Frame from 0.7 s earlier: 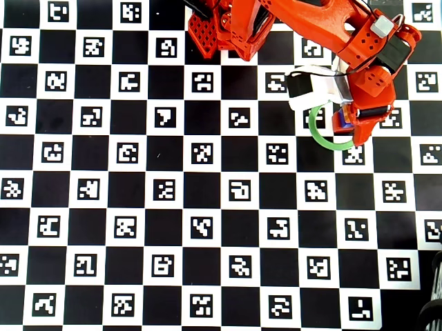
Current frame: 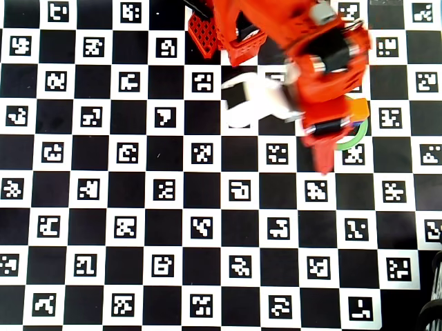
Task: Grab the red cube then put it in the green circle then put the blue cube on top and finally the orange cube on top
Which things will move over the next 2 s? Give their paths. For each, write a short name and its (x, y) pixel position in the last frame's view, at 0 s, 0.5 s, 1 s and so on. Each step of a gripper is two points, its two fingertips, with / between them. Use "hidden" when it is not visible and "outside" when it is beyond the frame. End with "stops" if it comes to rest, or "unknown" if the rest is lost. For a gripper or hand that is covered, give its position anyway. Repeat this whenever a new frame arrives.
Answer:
red robot gripper: (309, 141)/(323, 174) (235, 155)/(242, 167) (229, 153)/(235, 154) (226, 140)/(233, 140) (224, 132)/(230, 132)

